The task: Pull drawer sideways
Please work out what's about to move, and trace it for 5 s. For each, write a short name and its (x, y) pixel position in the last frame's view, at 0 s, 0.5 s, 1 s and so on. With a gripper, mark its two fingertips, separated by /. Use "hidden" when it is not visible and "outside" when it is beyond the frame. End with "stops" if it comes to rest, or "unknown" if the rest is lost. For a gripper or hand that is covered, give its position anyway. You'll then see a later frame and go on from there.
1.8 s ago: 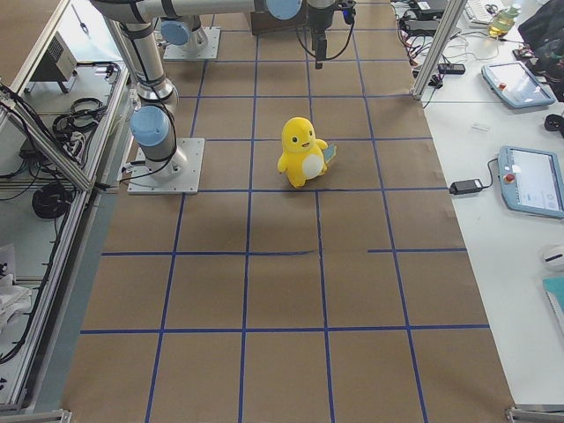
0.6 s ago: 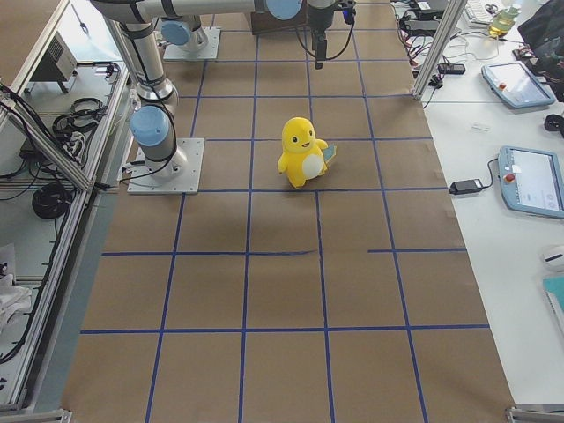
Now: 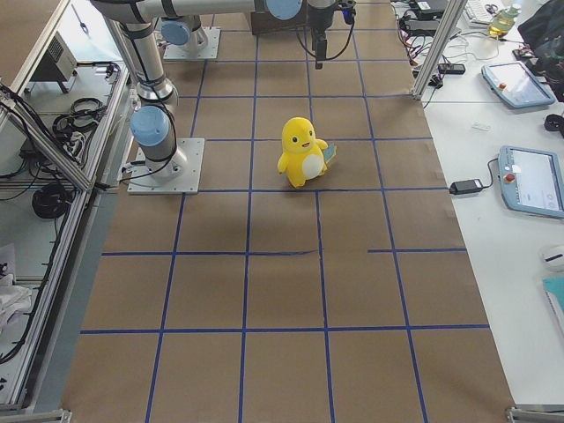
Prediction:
robot's left gripper: outside/(293, 3) outside/(290, 14) outside/(282, 16) outside/(285, 11) outside/(287, 5) outside/(293, 9) outside/(292, 9) outside/(291, 8) outside/(290, 8) stops

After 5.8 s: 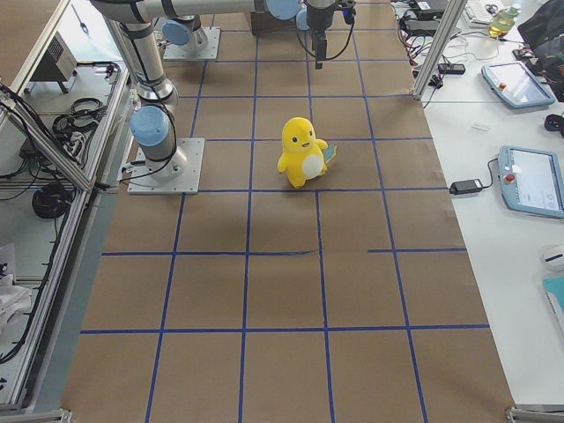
robot's left gripper: outside/(290, 3) outside/(291, 2) outside/(291, 1) outside/(291, 1) outside outside/(291, 0) outside/(292, 2) outside/(294, 3) outside/(295, 4) stops

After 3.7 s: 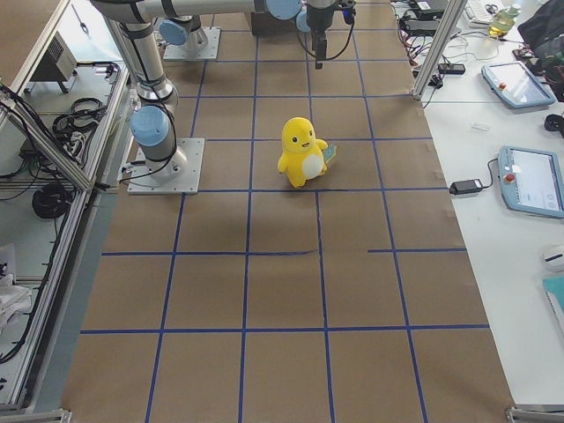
robot's left gripper: outside/(295, 4) (296, 0)/(296, 5) (297, 2)/(296, 7) (298, 3)/(297, 8) (298, 6)/(298, 11) (299, 7)/(299, 11) (299, 7)/(299, 12) (299, 8)/(299, 12) (298, 7)/(297, 14) outside/(295, 19) outside/(301, 15)

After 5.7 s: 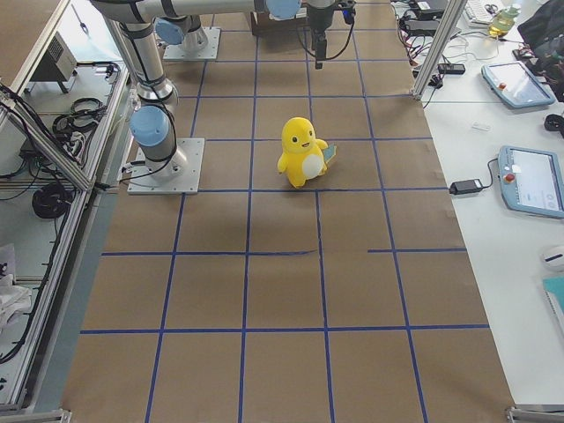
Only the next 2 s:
robot's left gripper: outside/(313, 11) outside outside stops

